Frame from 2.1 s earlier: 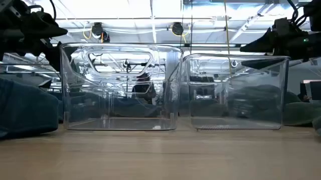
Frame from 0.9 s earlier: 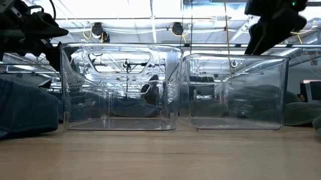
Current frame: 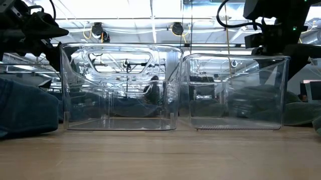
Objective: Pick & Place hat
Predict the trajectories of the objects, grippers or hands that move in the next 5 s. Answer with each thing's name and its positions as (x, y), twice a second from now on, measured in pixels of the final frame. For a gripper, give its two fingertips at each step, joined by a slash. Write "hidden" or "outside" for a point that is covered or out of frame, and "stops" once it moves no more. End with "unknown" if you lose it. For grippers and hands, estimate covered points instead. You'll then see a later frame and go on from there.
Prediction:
olive green baseball cap: (273, 105) (273, 105) (273, 105) (273, 105) (273, 104) (273, 104) (273, 100) (271, 93) (270, 86) (268, 79) (266, 70)
robot's right gripper: (271, 87)/(259, 83) (271, 88)/(259, 84) (268, 87)/(262, 85) (266, 87)/(266, 86) (267, 87)/(267, 87) (267, 87)/(267, 87) (264, 82)/(264, 82) (263, 70)/(263, 70) (264, 60)/(264, 60) (266, 53)/(266, 53) (266, 50)/(266, 50)

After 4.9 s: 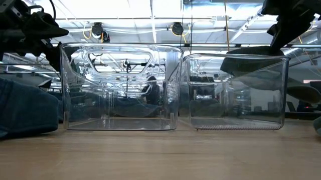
olive green baseball cap: (267, 73) (263, 55) (253, 25) (243, 14) (210, 20) (212, 29) (214, 38) (214, 44) (214, 48) (213, 52) (213, 57)
robot's right gripper: (266, 50)/(266, 50) (256, 26)/(256, 26) outside outside outside (214, 3)/(214, 3) (216, 10)/(216, 10) (219, 17)/(219, 17) (219, 18)/(219, 18) (218, 25)/(218, 25) (218, 30)/(218, 30)

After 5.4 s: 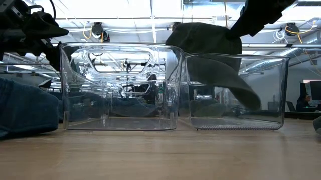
olive green baseball cap: (213, 61) (215, 62) (217, 65) (218, 74) (215, 73) (213, 82) (215, 85) (217, 87) stops
robot's right gripper: (221, 34)/(221, 34) (225, 33)/(225, 33) (230, 39)/(230, 39) (233, 51)/(233, 51) (228, 45)/(228, 45) (217, 63)/(217, 63) (212, 77)/(212, 77) (210, 51)/(209, 56) (199, 20)/(196, 30) (198, 15)/(197, 15) (181, 20)/(181, 20)

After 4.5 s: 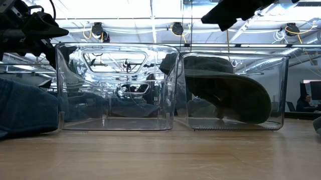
olive green baseball cap: (217, 87) (217, 87) (218, 89) (222, 94) (222, 95) (221, 97) (230, 100) (238, 101) (238, 100) stops
smaller clear plastic bin: (230, 91) (230, 91) (231, 91) (233, 91) (233, 91) (231, 91) (241, 91) (250, 91) stops
robot's right gripper: (198, 15)/(197, 15) (181, 20)/(181, 20) (182, 77)/(182, 77) (184, 88)/(184, 88) (188, 53)/(188, 53) (208, 82)/(208, 82) (219, 100)/(219, 100) (215, 77)/(215, 77) (239, 84)/(239, 84) (244, 100)/(244, 100) (228, 74)/(228, 74)

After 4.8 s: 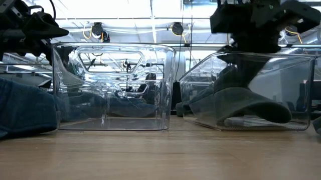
dark green baseball cap: (203, 107) (203, 107) (203, 107) (203, 107) (203, 107) (202, 108) (201, 108) (201, 108) (202, 107) (205, 98) (204, 66)
robot's right gripper: (232, 80)/(232, 80) (223, 54)/(223, 54) (214, 33)/(214, 34) (237, 84)/(235, 78) (236, 100)/(231, 93) (237, 109)/(231, 101) (229, 113)/(225, 106) (226, 110)/(225, 107) (225, 104)/(225, 102) (226, 86)/(226, 86) (230, 56)/(230, 56)

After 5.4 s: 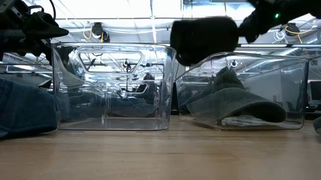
dark green baseball cap: (204, 40) hidden hidden hidden (211, 12) (215, 27) (218, 33) (220, 35) (223, 37) (230, 39) (239, 53)
robot's right gripper: (229, 30)/(229, 30) outside outside outside outside outside (234, 1)/(234, 1) outside (256, 4)/(256, 4) (252, 1)/(252, 1) (258, 29)/(258, 29)

